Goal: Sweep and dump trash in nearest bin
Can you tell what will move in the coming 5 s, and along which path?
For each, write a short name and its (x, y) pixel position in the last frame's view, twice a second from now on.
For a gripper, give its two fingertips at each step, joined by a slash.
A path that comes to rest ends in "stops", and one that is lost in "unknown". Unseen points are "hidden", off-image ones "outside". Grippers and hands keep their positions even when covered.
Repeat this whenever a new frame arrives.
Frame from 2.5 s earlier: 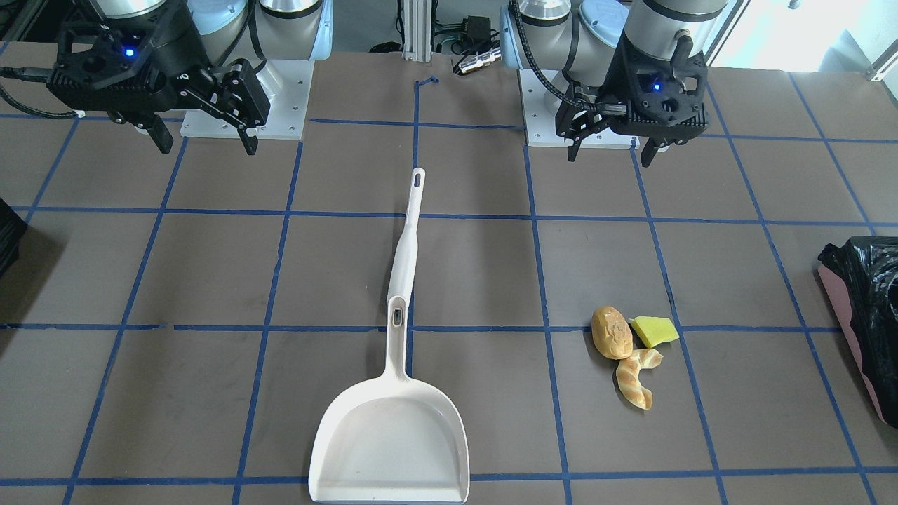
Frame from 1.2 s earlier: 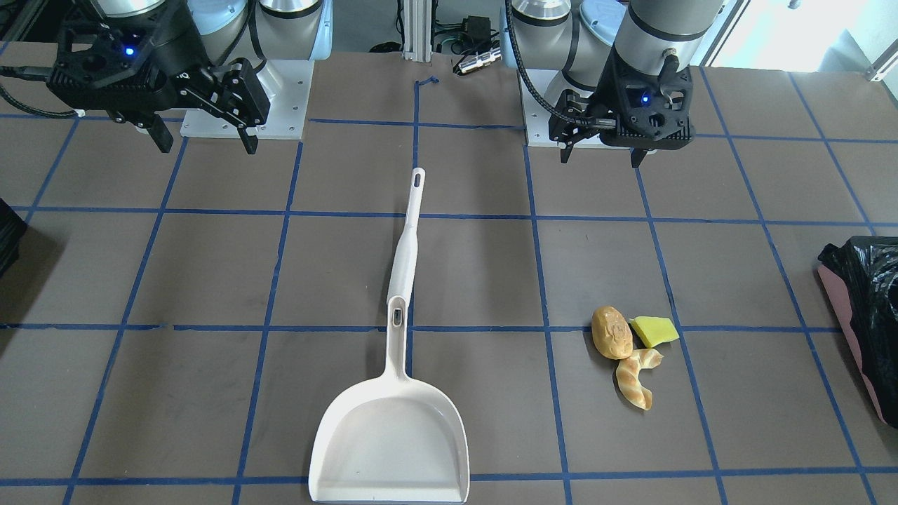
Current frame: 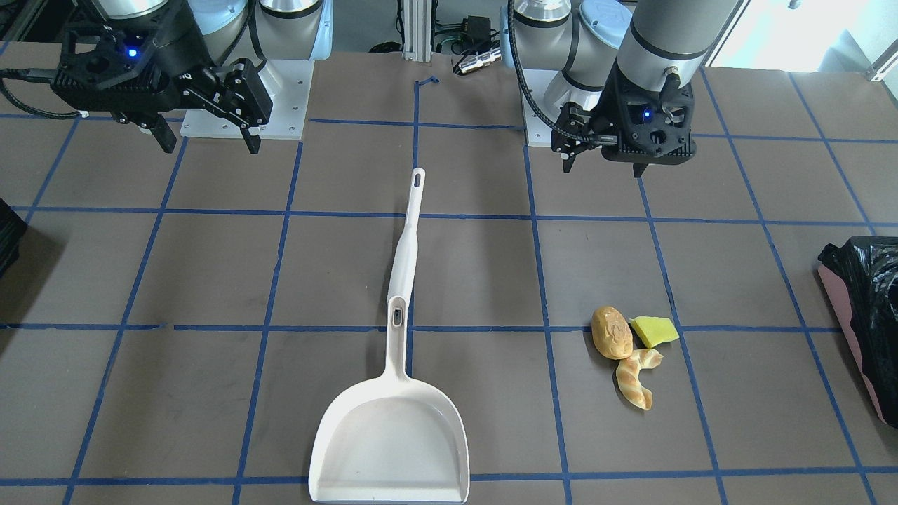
white dustpan: (390, 429) (390, 429) (390, 429) (390, 429) (390, 429) (390, 429) (390, 429) (389, 429) (387, 429) (473, 446) (537, 432)
robot's left gripper: (631, 177)/(567, 173) (631, 255)/(566, 255) (570, 315)/(507, 314) (512, 366)/(451, 365) (456, 371)/(399, 371) (429, 345)/(383, 343) (420, 332)/(379, 329) (413, 331)/(388, 329) (415, 332)/(395, 329) (498, 347)/(477, 343) (597, 352)/(576, 341)
robot's right gripper: (253, 151)/(174, 150) (253, 154)/(176, 153) (297, 158)/(227, 160) (330, 146)/(271, 147) (367, 158)/(314, 156) (415, 177)/(367, 173) (428, 187)/(387, 183) (428, 188)/(396, 185) (421, 188)/(405, 187) (414, 186)/(410, 186) (414, 184)/(410, 184)

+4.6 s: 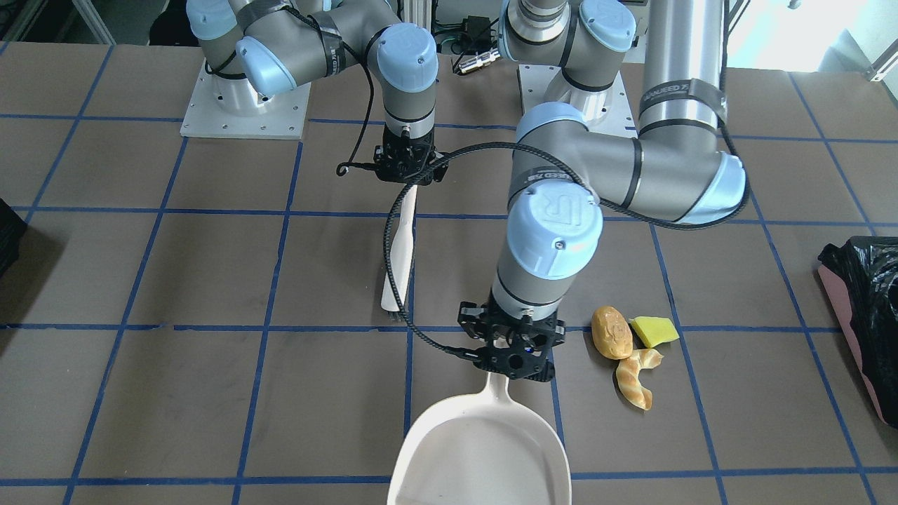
white dustpan: (483, 447) (544, 430) (627, 411) (692, 387) (727, 358) (762, 331) (757, 336) (751, 341) (743, 341) stops
white hand brush: (403, 247) (403, 247) (404, 241) (405, 238) (403, 240) (403, 243) (460, 263) (515, 281) (559, 287) (586, 296) (606, 306)
brown oval bread roll: (612, 332) (612, 332) (612, 332) (612, 332) (612, 332) (612, 332) (612, 332) (612, 332) (612, 332) (623, 335) (639, 338)
yellow sponge piece: (654, 330) hidden (654, 330) (654, 330) (654, 330) (654, 330) (654, 330) (654, 330) (654, 330) (662, 329) (674, 329)
robot's left gripper: (511, 347)/(490, 343) (607, 352)/(587, 341) (702, 353)/(685, 336) (804, 335)/(788, 316) (863, 322)/(851, 302) (866, 330)/(859, 310) (857, 338)/(850, 320) (848, 339)/(841, 321) (838, 337)/(831, 319) (829, 337)/(823, 320) (827, 339)/(821, 321)
robot's right gripper: (414, 186)/(410, 185) (414, 184)/(410, 184) (423, 184)/(399, 181) (421, 185)/(400, 182) (417, 186)/(404, 184) (416, 186)/(402, 183) (457, 193)/(443, 190) (524, 215)/(510, 211) (575, 225)/(562, 222) (598, 226)/(585, 221) (611, 233)/(598, 227)

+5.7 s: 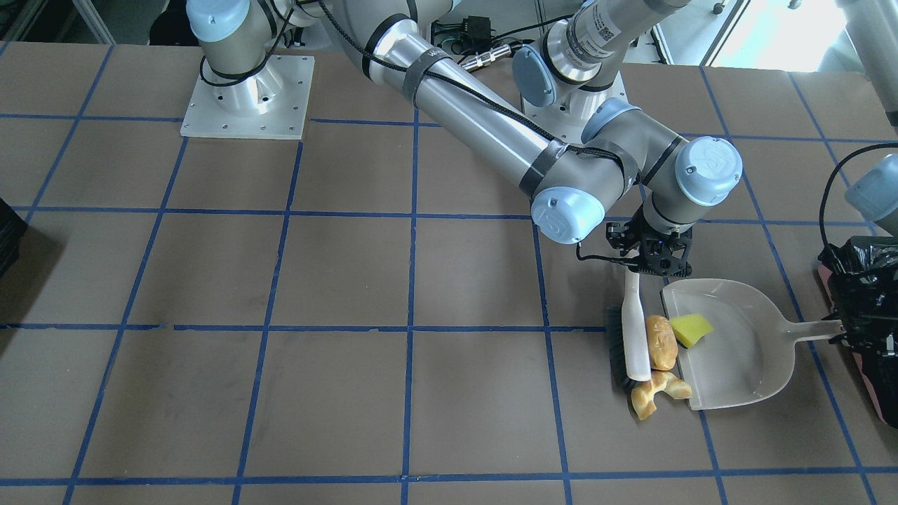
white dustpan: (735, 341) (735, 341) (735, 341) (735, 341) (735, 341) (736, 342) (751, 334) (798, 309) (848, 283) (890, 261) hidden
white hand brush: (633, 318) (666, 322) (685, 322) (680, 316) (621, 304) (539, 288) (457, 265) (437, 256) (423, 248) (412, 241) (414, 239)
brown oval bread roll: (659, 342) (697, 337) (721, 334) (719, 334) (718, 334) (717, 335) (733, 326) hidden hidden hidden hidden
yellow sponge piece: (690, 328) (725, 328) (748, 328) (748, 328) (748, 329) (748, 329) (765, 323) hidden hidden hidden hidden
curved croissant: (658, 393) (690, 396) (711, 398) (711, 398) (711, 398) (712, 398) (727, 394) hidden hidden hidden hidden
robot's left gripper: (830, 339)/(823, 321) (830, 339)/(823, 321) (829, 339)/(823, 321) (829, 339)/(823, 321) (829, 339)/(822, 321) (830, 340)/(823, 323) (846, 335)/(838, 316) (897, 311)/(887, 292) outside outside outside
robot's right gripper: (635, 255)/(621, 253) (638, 267)/(625, 271) (642, 267)/(631, 273) (652, 249)/(638, 253) (615, 243)/(601, 243) (539, 221)/(525, 221) (458, 197)/(444, 196) (432, 188)/(418, 187) (426, 185)/(413, 184) stops

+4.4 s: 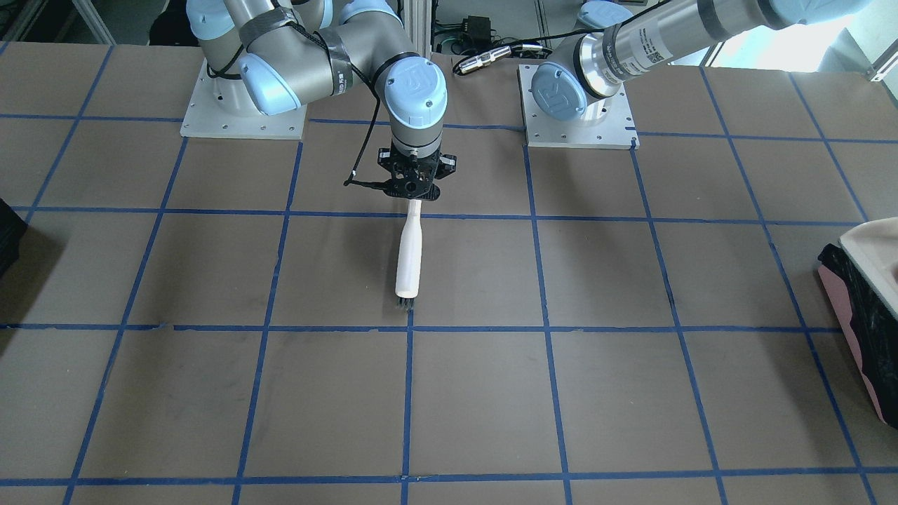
white dustpan: (890, 261) hidden hidden hidden hidden hidden hidden hidden hidden (781, 497) (674, 499)
robot's left gripper: outside outside outside outside outside outside outside outside outside outside (769, 503)/(740, 487)
robot's right gripper: (423, 181)/(410, 179) (426, 179)/(412, 177) (438, 183)/(404, 179) (448, 190)/(407, 187) (449, 156)/(393, 153) (375, 148)/(310, 146) (288, 159)/(217, 156) (262, 152)/(188, 148) (258, 143)/(181, 142) stops

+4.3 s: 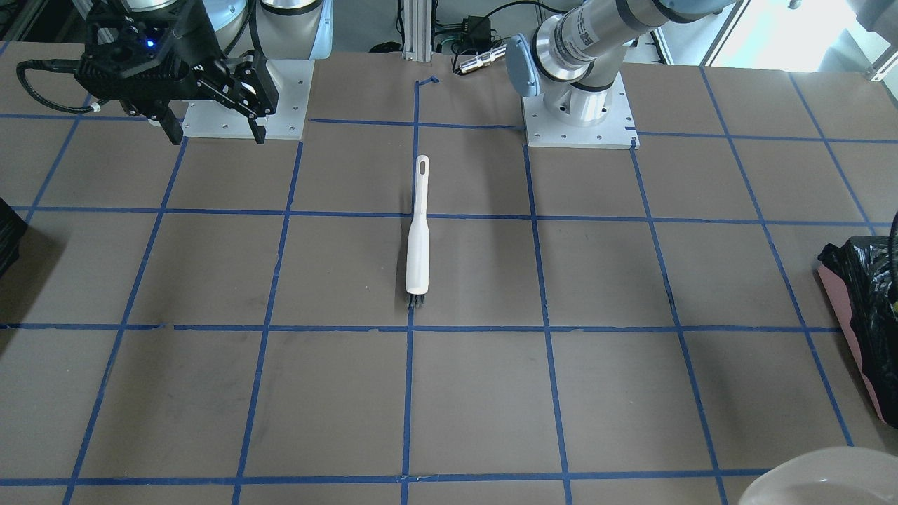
white dustpan: (828, 497) (721, 499) (615, 501) (521, 497) (468, 473) (441, 458) (418, 444) (415, 438) (408, 432) (398, 428) (398, 426)
robot's left gripper: outside (855, 504)/(823, 484) (663, 482)/(637, 472) (546, 407)/(522, 401) (485, 367)/(462, 364) (456, 351)/(434, 350) (438, 339)/(417, 337) (429, 332)/(409, 332) (423, 331)/(403, 330) (416, 326)/(395, 325) (422, 325)/(389, 322)

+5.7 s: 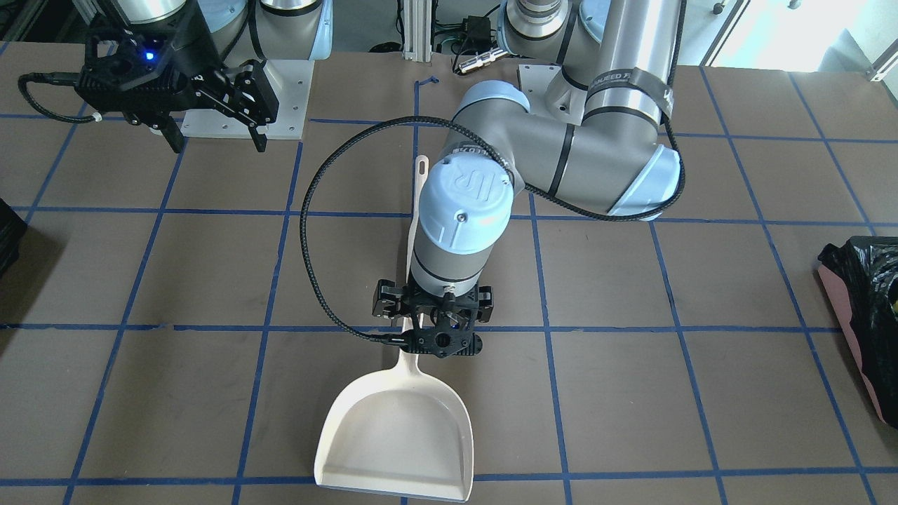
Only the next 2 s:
robot's left gripper: (457, 323)/(397, 320) (550, 316)/(485, 316) (602, 243)/(534, 243) (614, 173)/(547, 171) (642, 175)/(576, 170)

